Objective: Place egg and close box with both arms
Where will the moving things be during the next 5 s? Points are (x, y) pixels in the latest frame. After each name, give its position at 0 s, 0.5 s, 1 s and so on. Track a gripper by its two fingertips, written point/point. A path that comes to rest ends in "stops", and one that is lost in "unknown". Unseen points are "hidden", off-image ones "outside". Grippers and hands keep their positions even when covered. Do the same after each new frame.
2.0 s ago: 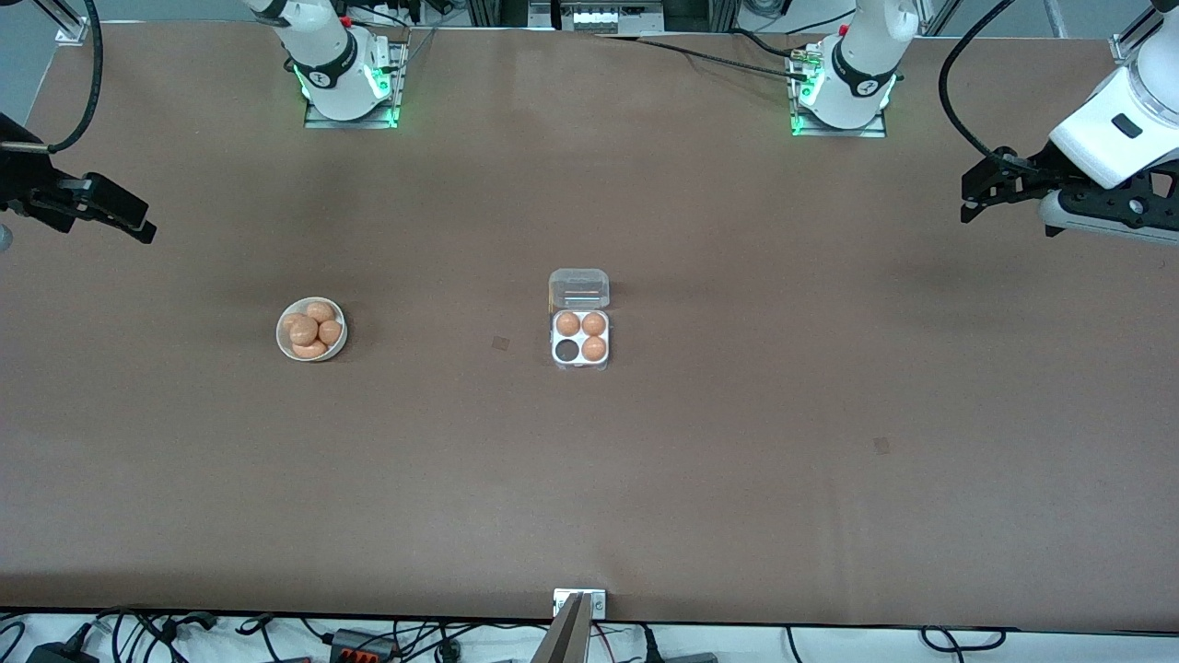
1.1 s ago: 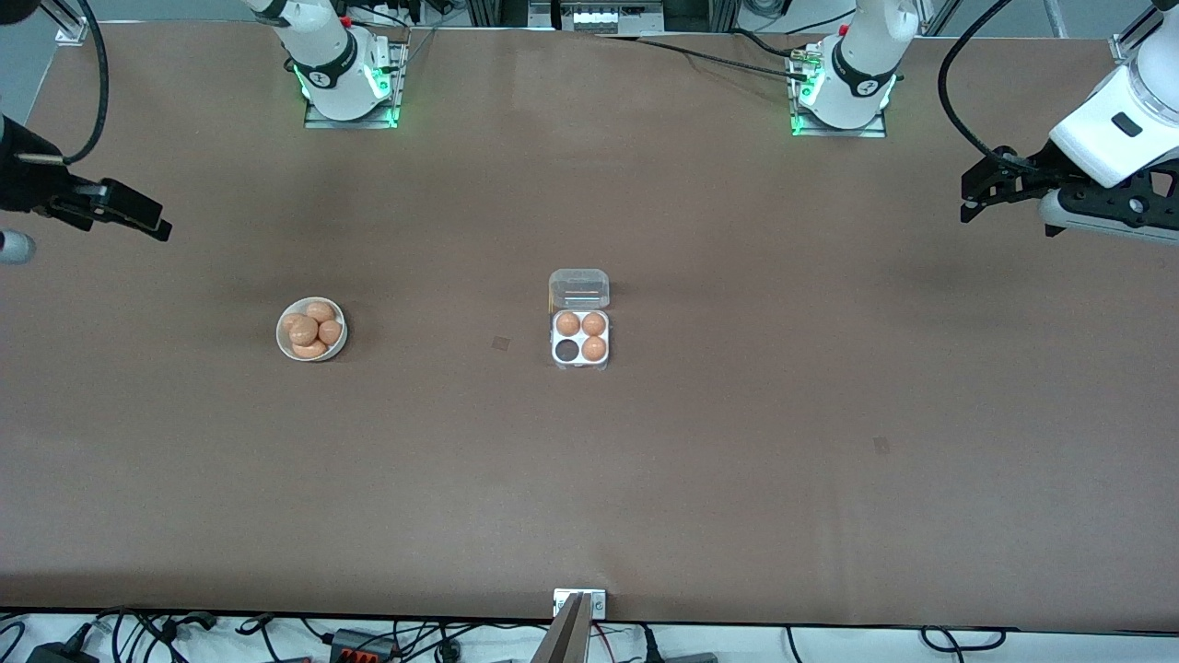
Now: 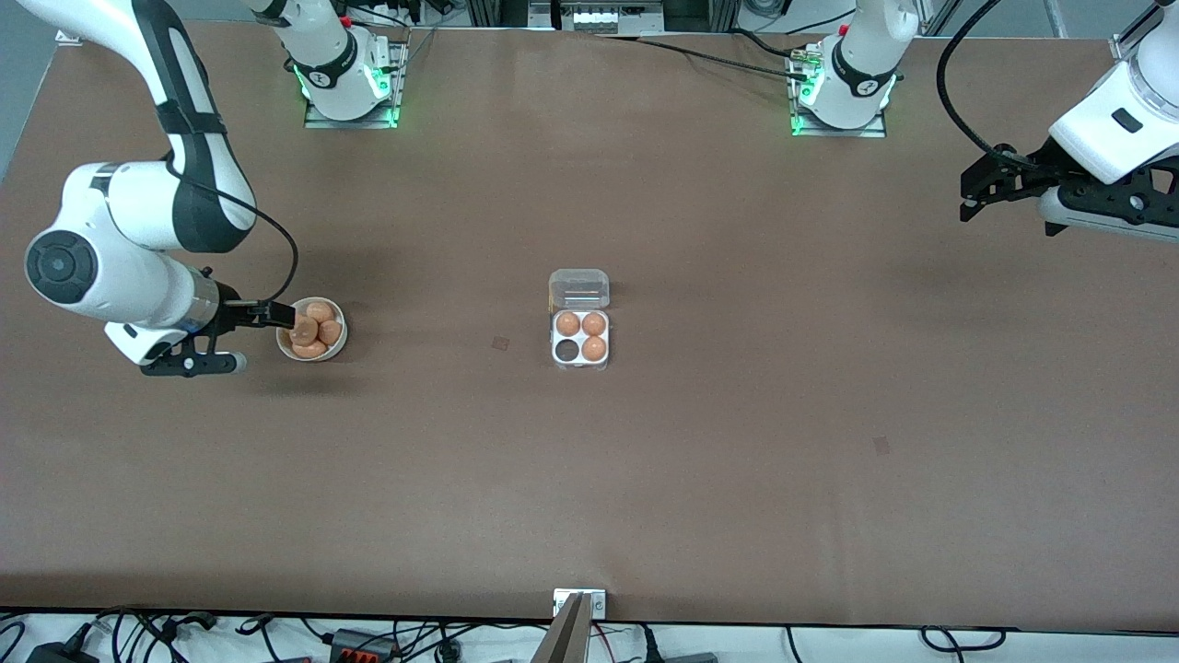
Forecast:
brown egg: (304, 331) (304, 331) (304, 331) (304, 331) (304, 331) (304, 331) (302, 333) (292, 339) (334, 342) (429, 355) (518, 359)
robot's right gripper: (234, 325)/(288, 324) (266, 329)/(316, 328) (275, 335)/(323, 335) (264, 331)/(310, 334) (279, 330)/(325, 333) (287, 331)/(321, 333) (293, 333)/(315, 334) (286, 341)/(310, 341) (318, 345)/(346, 340) (415, 365)/(442, 355) (508, 371)/(532, 359)

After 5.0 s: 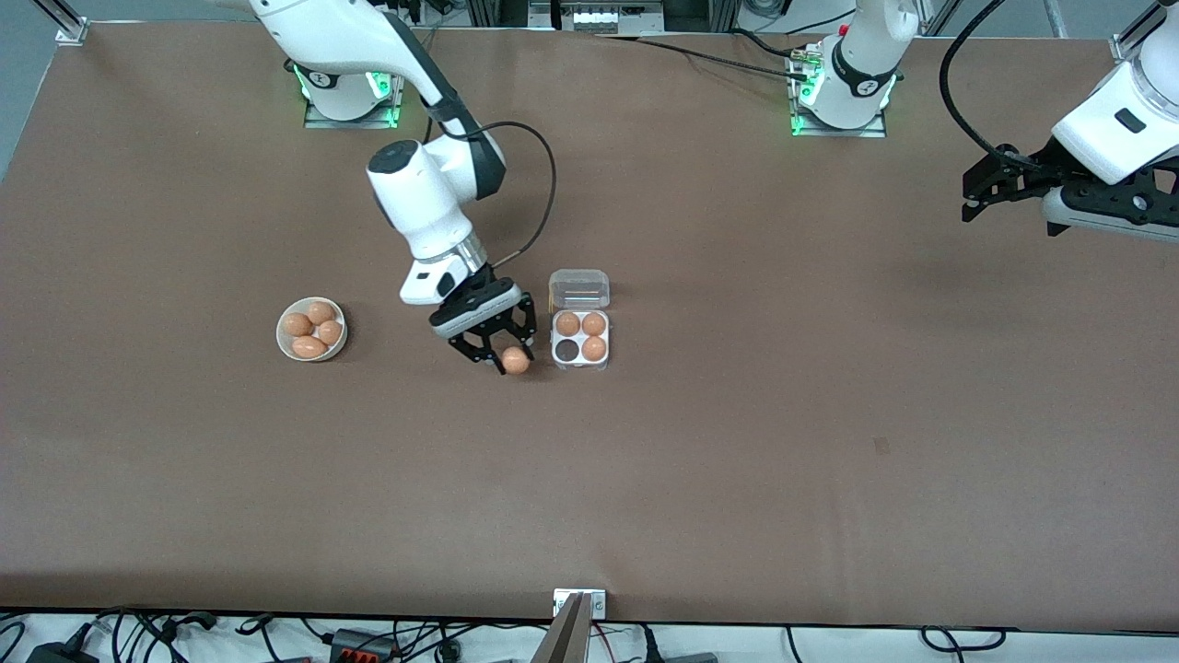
brown egg: (516, 359) (554, 351) (565, 350) stops
robot's left gripper: (968, 215)/(1048, 229) (969, 215)/(1048, 229) (969, 215)/(1048, 229) (969, 215)/(1048, 229) (969, 215)/(1048, 229) (969, 215)/(1048, 229) (969, 215)/(1048, 229) (970, 215)/(1049, 229) (962, 197)/(1039, 210) (960, 206)/(1033, 218) (971, 209)/(1002, 215)
robot's right gripper: (504, 372)/(529, 359) (548, 362)/(571, 348) (558, 361)/(580, 348) (558, 365)/(579, 352) (560, 364)/(581, 352) (562, 362)/(584, 349) (552, 365)/(584, 347) (533, 377)/(579, 353) (442, 359)/(499, 339) (241, 315)/(302, 312) (44, 249)/(118, 263)

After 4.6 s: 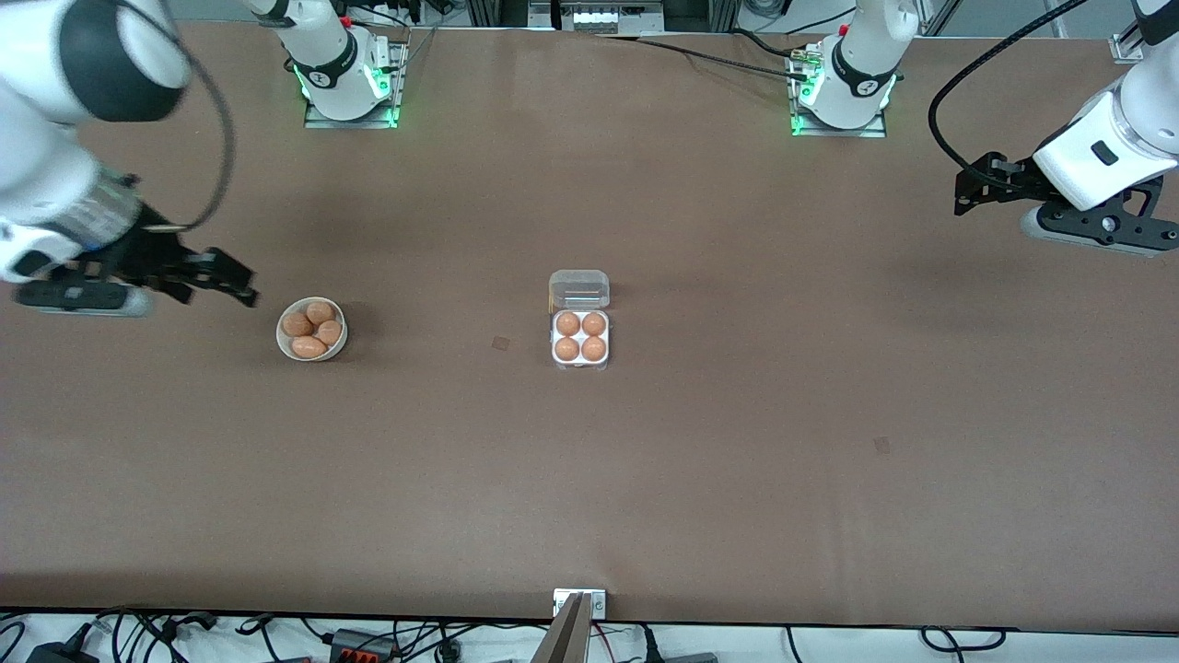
clear plastic egg box lid: (578, 289) (578, 289) (578, 289) (578, 289) (578, 289) (578, 289) (579, 297) (580, 319) (580, 333) stops
robot's left gripper: (960, 208)/(1030, 220) (975, 213)/(992, 216) (955, 200)/(956, 200) (791, 192)/(792, 192) (647, 197)/(648, 197) (597, 217)/(598, 217) (591, 273)/(592, 273) (587, 303)/(588, 303) (652, 290)/(653, 290) (754, 286)/(775, 291) (838, 274)/(910, 283)
robot's right gripper: (190, 298)/(250, 301) (31, 235)/(109, 250) (40, 228)/(111, 243) (42, 220)/(114, 235) (45, 220)/(116, 235) (44, 221)/(115, 235) (45, 221)/(116, 236) stops

